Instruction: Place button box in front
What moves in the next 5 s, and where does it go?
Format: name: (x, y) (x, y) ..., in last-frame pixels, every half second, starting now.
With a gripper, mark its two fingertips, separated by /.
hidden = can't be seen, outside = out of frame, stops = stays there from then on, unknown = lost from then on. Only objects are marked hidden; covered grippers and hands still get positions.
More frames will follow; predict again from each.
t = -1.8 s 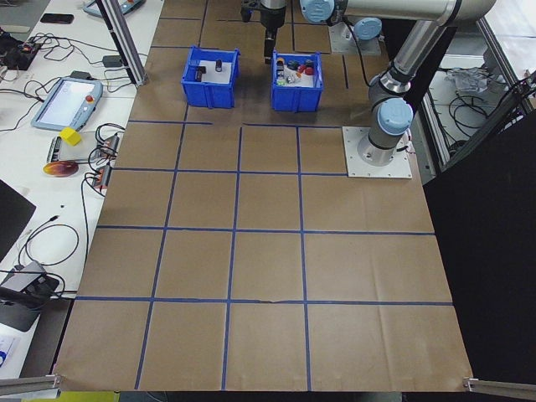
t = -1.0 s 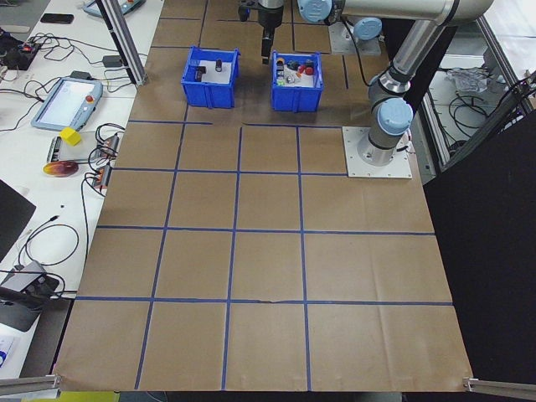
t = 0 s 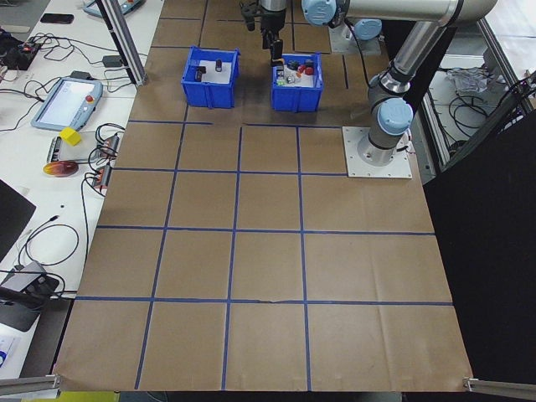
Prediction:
blue bin of colored buttons: (296, 81) (296, 81) (296, 81) (296, 81) (296, 81) (296, 81) (296, 81) (296, 81) (296, 82) (294, 81) (285, 77)
blue bin with dark cylinders: (210, 77) (210, 77) (210, 77) (210, 77) (210, 77) (210, 77) (210, 77) (209, 75) (205, 66) (201, 55) (201, 32)
left gripper: outside outside outside (227, 5)/(244, 13) (221, 29)/(241, 33) (219, 51)/(241, 52) (222, 66)/(245, 66) (222, 72)/(243, 71) (224, 60)/(236, 61) (225, 51)/(230, 52) outside
right gripper: (277, 66)/(273, 60) (286, 65)/(291, 61) (294, 63)/(310, 62) (303, 62)/(327, 63) (307, 66)/(330, 68) (309, 71)/(331, 73) (309, 75)/(329, 77) (310, 78)/(327, 79) (313, 77)/(324, 78) (314, 75)/(319, 76) (307, 70)/(312, 71)

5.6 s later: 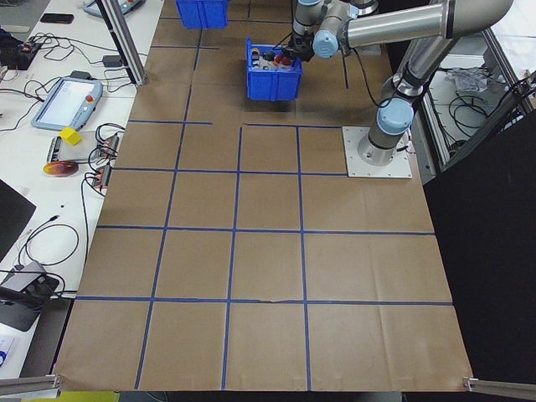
blue bin of colored buttons: (274, 72) (244, 67) (214, 65) (201, 63) (201, 64) (204, 71) stops
blue bin with dark cylinders: (202, 5) (224, 3) hidden hidden (249, 4) (249, 4) (253, 7) (260, 15) (267, 22) (273, 32) (276, 44)
left gripper: outside outside outside outside outside outside outside outside outside (292, 21)/(297, 21) (296, 34)/(301, 34)
right gripper: (297, 64)/(302, 65) (269, 58)/(274, 59) (239, 57)/(244, 58) (224, 59)/(229, 60) (219, 60)/(227, 62) (216, 61)/(231, 62) (224, 58)/(240, 59) (249, 51)/(258, 50) (273, 45)/(275, 41) (286, 44)/(285, 39) (286, 50)/(287, 45)

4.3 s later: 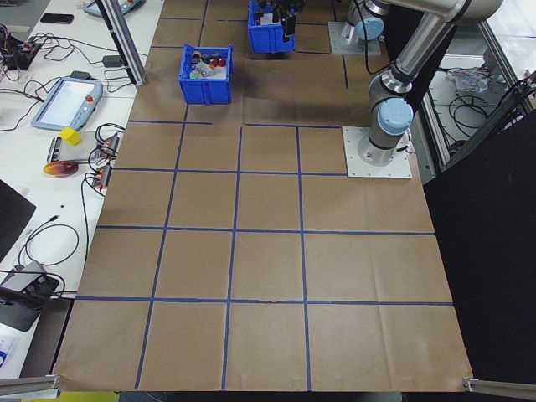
blue bin with dark cylinders: (271, 26) (275, 38) (278, 50) (280, 58) (281, 63) (282, 69) stops
left gripper: (291, 15)/(296, 15) (295, 28)/(300, 28) (298, 41)/(303, 41) (298, 45)/(306, 46) (296, 45)/(307, 46) (293, 45)/(309, 47) outside outside outside outside outside
right gripper: (286, 41)/(285, 36) (286, 47)/(286, 42) (286, 54)/(288, 49) (286, 57)/(287, 52) stops

